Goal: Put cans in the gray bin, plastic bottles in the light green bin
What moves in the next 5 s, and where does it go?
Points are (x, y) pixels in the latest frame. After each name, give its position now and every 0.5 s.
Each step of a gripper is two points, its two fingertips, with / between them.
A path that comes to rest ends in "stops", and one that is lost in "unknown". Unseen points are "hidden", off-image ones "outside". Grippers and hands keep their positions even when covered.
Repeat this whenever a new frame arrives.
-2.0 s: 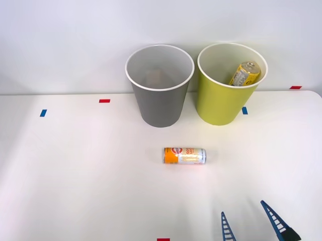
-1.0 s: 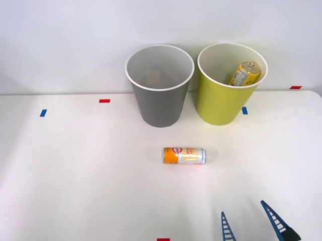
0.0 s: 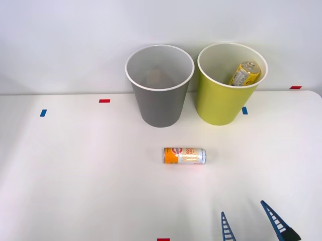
robot's right gripper: (225, 214)/(261, 204) (224, 218)/(260, 208) (230, 208)/(266, 196) (235, 198)/(270, 187) (236, 191)/(270, 177) (231, 187)/(264, 172) (215, 173)/(245, 157) (199, 171)/(225, 147) (202, 182)/(223, 155) (196, 184)/(211, 151) (195, 180)/(200, 146)

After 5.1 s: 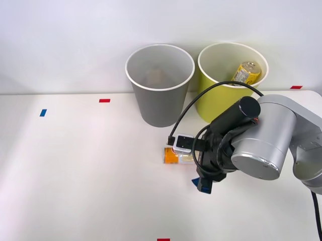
orange and white can: (185, 156) (185, 156) (185, 156) (185, 156) (185, 156) (185, 156) (185, 156) (184, 150) (180, 141) (169, 128) (157, 102)
robot's right gripper: (194, 179)/(200, 146) (185, 176)/(189, 144) (182, 175)/(183, 145) (176, 170)/(173, 141) (180, 169)/(176, 139) (177, 173)/(174, 144) (176, 168)/(175, 149) (176, 154)/(176, 153) (173, 143)/(173, 142) (162, 129)/(162, 129) (144, 98)/(144, 98)

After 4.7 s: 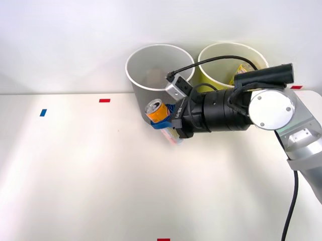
orange and white can: (164, 122) (151, 85) (151, 65) (154, 48) (156, 34) (157, 66) hidden hidden hidden hidden hidden
robot's right gripper: (153, 117)/(153, 117) (139, 75)/(139, 75) (144, 26)/(145, 25) (157, 12)/(158, 12) (148, 23)/(150, 22) (134, 29)/(161, 20) (139, 30)/(172, 15) (174, 53)/(208, 45) (211, 89)/(246, 80) (220, 101)/(257, 93) (218, 106)/(257, 101)

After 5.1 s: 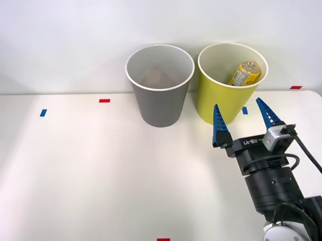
robot's right gripper: (218, 107)/(257, 101) (223, 116)/(262, 107) (229, 139)/(268, 132) (231, 157)/(269, 150) (227, 171)/(265, 160) (230, 177)/(266, 168) (226, 191)/(259, 181) (227, 204)/(260, 194) (235, 206)/(270, 198) stops

